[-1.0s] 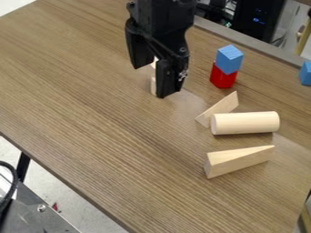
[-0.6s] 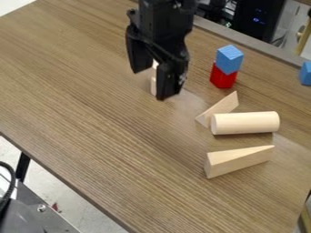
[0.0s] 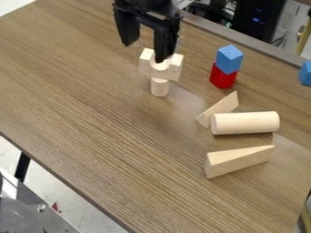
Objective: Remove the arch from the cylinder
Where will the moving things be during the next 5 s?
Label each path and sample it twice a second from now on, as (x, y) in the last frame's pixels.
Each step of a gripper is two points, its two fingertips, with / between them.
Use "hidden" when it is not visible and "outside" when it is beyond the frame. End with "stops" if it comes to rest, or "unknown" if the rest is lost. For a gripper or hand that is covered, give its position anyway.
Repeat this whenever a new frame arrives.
wooden arch block: (161, 66) (161, 66) (161, 66) (161, 66) (161, 66) (160, 65) (162, 62) (165, 55) (167, 29) (155, 32) (141, 50)
black robot gripper: (162, 61)/(131, 44) (158, 54)/(123, 44) (152, 59)/(119, 52) (154, 64)/(122, 57) (156, 60)/(125, 54) (149, 59)/(134, 55) (151, 55)/(138, 52) (153, 47)/(142, 44) (155, 22)/(143, 20) (144, 26)/(133, 24) (131, 44)/(121, 41)

